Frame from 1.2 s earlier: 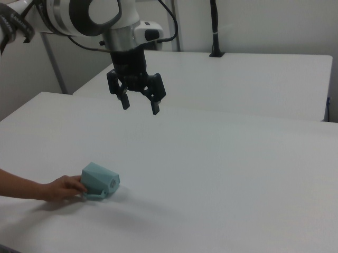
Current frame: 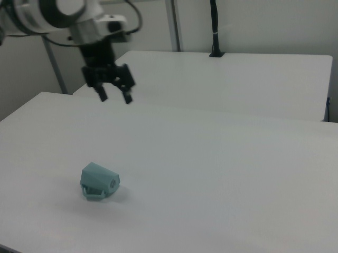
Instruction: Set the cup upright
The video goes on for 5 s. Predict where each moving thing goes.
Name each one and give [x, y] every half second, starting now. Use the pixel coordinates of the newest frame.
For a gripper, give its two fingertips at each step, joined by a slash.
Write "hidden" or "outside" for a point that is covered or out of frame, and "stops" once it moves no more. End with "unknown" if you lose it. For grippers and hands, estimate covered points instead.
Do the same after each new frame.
teal hexagonal mug: [99, 181] [99, 181] [99, 181] [99, 181] [99, 181] [99, 181] [102, 173] [105, 164] [108, 154] [118, 147] [127, 151]
gripper: [128, 101]/[105, 99] [82, 103]/[69, 111] [71, 130]/[63, 142] [77, 151]/[73, 163] [89, 162]/[86, 174] [95, 170]/[92, 180] [98, 172]/[98, 175] [105, 160]/[104, 161] [109, 147]/[109, 147] [119, 138]/[118, 138] [142, 157]/[141, 156]

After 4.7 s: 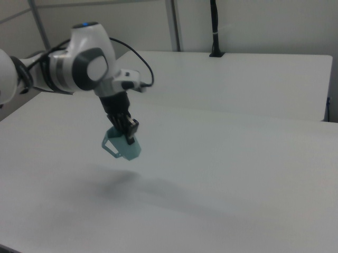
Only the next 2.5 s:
teal hexagonal mug: [123, 143] [131, 157] [139, 170] [142, 172] stops
gripper: [131, 142]/[130, 142] [148, 166]/[147, 166] [151, 178]/[150, 178] [153, 179]/[144, 170] [150, 123]/[132, 109] [141, 109]/[117, 102]

